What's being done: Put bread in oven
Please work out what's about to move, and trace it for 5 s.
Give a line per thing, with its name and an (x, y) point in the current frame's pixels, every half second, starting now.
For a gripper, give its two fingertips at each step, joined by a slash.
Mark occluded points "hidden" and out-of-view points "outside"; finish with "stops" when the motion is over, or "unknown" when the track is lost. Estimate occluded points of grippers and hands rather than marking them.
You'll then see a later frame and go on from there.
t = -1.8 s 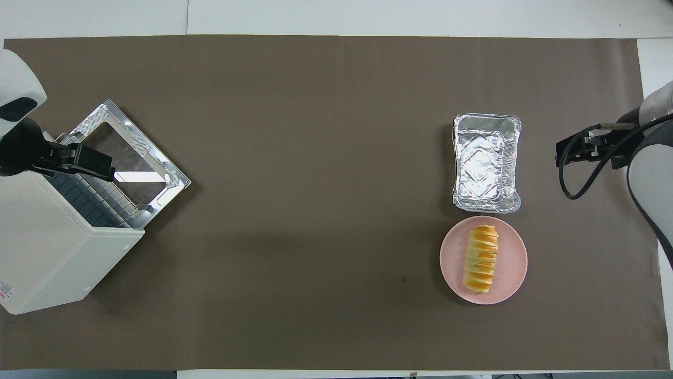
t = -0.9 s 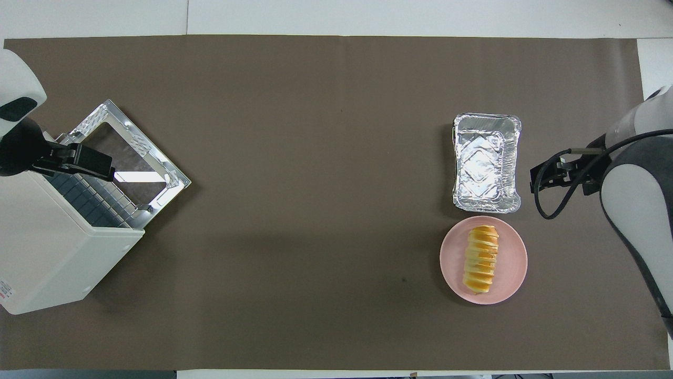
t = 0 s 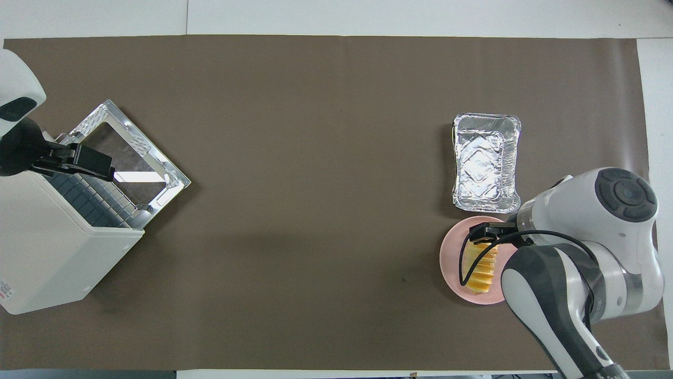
ridged yellow bread loaf: (481, 259) (481, 259) (481, 259) (486, 247) (504, 203) (498, 169) (482, 160) (472, 172) (471, 173) (471, 173) (477, 175)
robot's right gripper: (513, 254)/(473, 249) (501, 260)/(466, 255) (484, 260)/(475, 259) (485, 255)/(481, 254) (509, 200)/(504, 200) (495, 155)/(491, 154) (480, 167)/(476, 167) (482, 173)/(467, 173) (518, 158)/(480, 160) (538, 171)/(503, 173) (518, 177)/(511, 178)

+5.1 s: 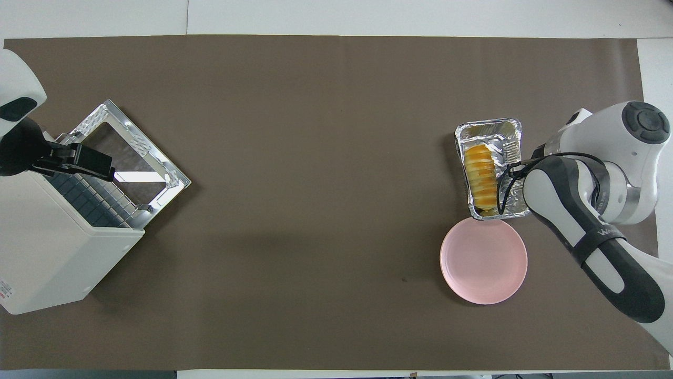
ridged yellow bread loaf: (481, 177) (468, 155) (384, 141) (331, 153) (318, 155) stops
aluminium foil tray: (493, 169) (480, 144) (396, 133) (340, 144) (327, 148) stops
robot's left gripper: (105, 170)/(49, 165) (105, 170)/(49, 165) (105, 170)/(49, 165) (105, 170)/(49, 165) (105, 170)/(49, 165) (105, 170)/(49, 165) (105, 170)/(49, 165) (111, 171)/(54, 165) (149, 154)/(92, 155) (269, 141)/(220, 137) (341, 152)/(297, 150)
robot's right gripper: (516, 177)/(513, 177) (504, 147)/(503, 147) (420, 142)/(420, 142) (366, 155)/(365, 155) (351, 156)/(351, 156) (358, 166)/(348, 164) (437, 136)/(395, 127) (576, 139)/(524, 135) (591, 169)/(540, 166) (607, 167)/(554, 163) (607, 166)/(554, 163)

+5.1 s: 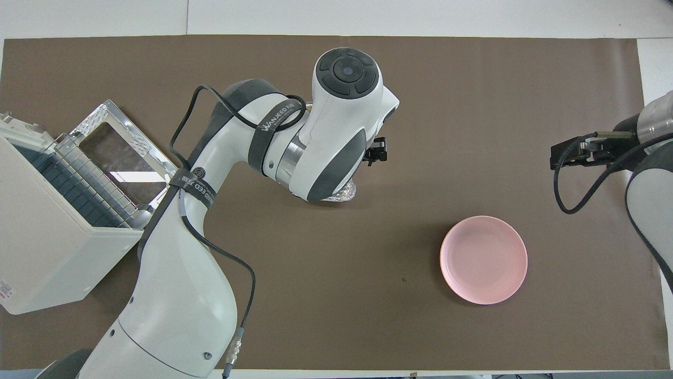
ridged yellow bread loaf: (317, 159) (317, 159) (317, 159) (318, 161) (320, 165) (286, 160) (232, 150) (178, 149) (113, 155) (102, 162) (89, 175)
aluminium foil tray: (326, 152) (326, 152) (326, 152) (326, 153) (327, 157) (291, 153) (236, 144) (178, 140) (108, 146) (95, 155) (83, 167)
robot's left gripper: (365, 160)/(322, 160) (367, 155)/(329, 157) (361, 157)/(340, 159) (355, 161)/(344, 162) (350, 162)/(349, 162) (319, 148)/(318, 148) (246, 119)/(245, 120) (176, 117)/(175, 118) (135, 121)/(135, 122) (119, 132)/(118, 133) (113, 144)/(112, 145)

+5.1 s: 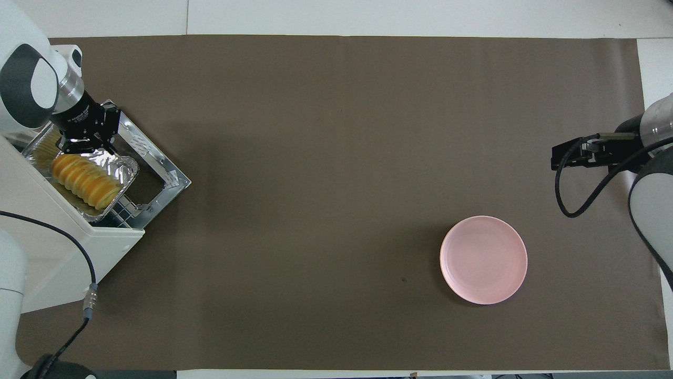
ridged yellow bread loaf: (85, 180) (77, 188) (73, 190) (71, 190) (68, 189) (68, 190) (73, 194) stops
aluminium foil tray: (80, 172) (74, 181) (70, 182) stops
robot's left gripper: (110, 148)/(109, 148) (102, 159)/(101, 159) (95, 167)/(94, 167) (95, 166)/(94, 167) (93, 165)/(92, 166) (93, 167)/(92, 167) (100, 160)/(77, 172) (119, 138)/(75, 157) (117, 122)/(67, 131) (86, 133)/(28, 136) (63, 168)/(2, 170)

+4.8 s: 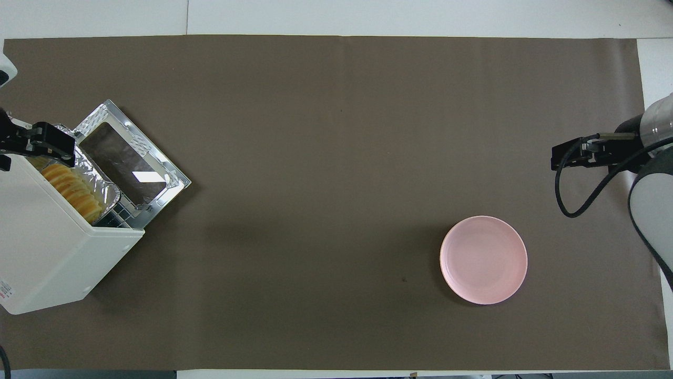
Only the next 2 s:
robot's left gripper: (66, 156)/(4, 159) (67, 185)/(5, 186) (73, 193)/(12, 193) (73, 188)/(13, 186) (73, 185)/(14, 182)

